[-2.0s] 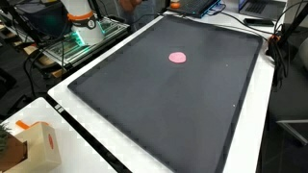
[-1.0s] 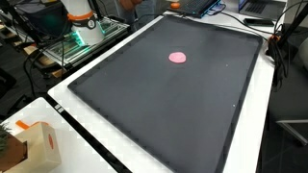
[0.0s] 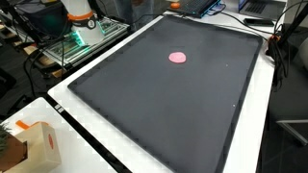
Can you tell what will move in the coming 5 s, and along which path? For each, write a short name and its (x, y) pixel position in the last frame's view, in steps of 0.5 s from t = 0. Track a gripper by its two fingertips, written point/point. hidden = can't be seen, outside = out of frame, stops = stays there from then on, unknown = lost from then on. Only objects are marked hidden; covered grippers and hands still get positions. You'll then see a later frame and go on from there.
white dough scraper: hidden hidden hidden hidden hidden (166, 1) (173, 13) (179, 23) (180, 26) (183, 26) (187, 28)
gripper: outside outside outside outside outside outside (177, 17)/(177, 17) (181, 27)/(181, 27) (182, 29)/(182, 29) (184, 29)/(184, 28) (189, 30)/(189, 30)

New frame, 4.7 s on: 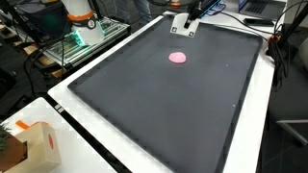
white dough scraper: (184, 26) (188, 30) (191, 33) (194, 34) (195, 38) (195, 44) (191, 49) (185, 49) (176, 47) (168, 47) (164, 47)
gripper: (186, 28)/(186, 28) (189, 32)/(189, 32) (193, 35)/(192, 35) (195, 37)/(195, 37) (196, 40)/(196, 39) (196, 46)/(196, 46) (190, 51)/(191, 51) (184, 51)/(185, 50) (175, 49)/(175, 48) (166, 49)/(167, 49) (160, 50)/(161, 50)

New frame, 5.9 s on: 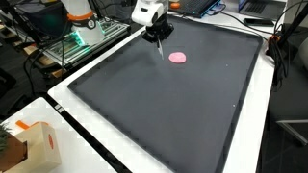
white dough scraper: (160, 46) (165, 40) (172, 33) (179, 29) (184, 27) (186, 27) (186, 31) (185, 37) (185, 43) (184, 48) (183, 47)
gripper: (158, 47)/(159, 47) (165, 42)/(165, 41) (172, 34)/(172, 34) (179, 31)/(180, 31) (186, 29)/(186, 28) (186, 28)/(187, 28) (187, 36)/(187, 36) (187, 47)/(187, 46) (186, 47)/(186, 47) (185, 50)/(185, 49) (184, 50)/(184, 49)

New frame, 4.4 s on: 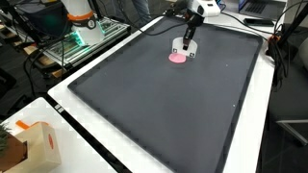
white dough scraper: (184, 48) (184, 48) (181, 47) (179, 47) (177, 47) (174, 46) (173, 46) (174, 46) (180, 47) (187, 45) (195, 40)
gripper: (185, 50)/(185, 49) (184, 50)/(185, 49) (182, 49)/(182, 49) (180, 50)/(180, 49) (177, 50)/(178, 49) (174, 49)/(174, 49) (173, 49)/(173, 49) (175, 49)/(175, 49) (180, 49)/(180, 49) (187, 49)/(187, 48) (197, 44)/(197, 43)

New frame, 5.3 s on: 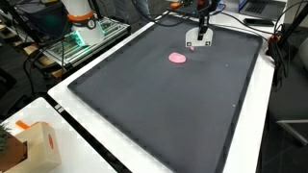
white dough scraper: (199, 37) (199, 32) (200, 27) (201, 23) (201, 20) (202, 17) (201, 20) (202, 21) (204, 22) (206, 25) (206, 28)
gripper: (200, 39)/(200, 39) (202, 29)/(202, 29) (201, 29)/(201, 29) (206, 20)/(206, 20) (206, 14)/(206, 14) (203, 19)/(203, 19) (202, 22)/(202, 22) (203, 23)/(203, 23) (206, 24)/(206, 24) (206, 28)/(206, 28) (207, 31)/(207, 31)

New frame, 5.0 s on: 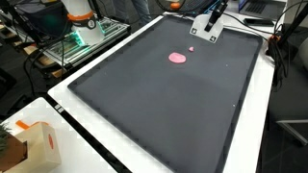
white dough scraper: (206, 28) (208, 33) (200, 40) (189, 45) (178, 47) (171, 46) (165, 46) (163, 46) (161, 46) (160, 45) (161, 43)
gripper: (207, 31)/(207, 31) (207, 37)/(208, 36) (199, 43)/(199, 42) (186, 48)/(187, 47) (176, 47)/(176, 47) (168, 47)/(169, 47) (163, 47)/(164, 47) (161, 47)/(162, 47) (160, 48)/(160, 47) (159, 47)/(160, 47) (162, 44)/(162, 44)

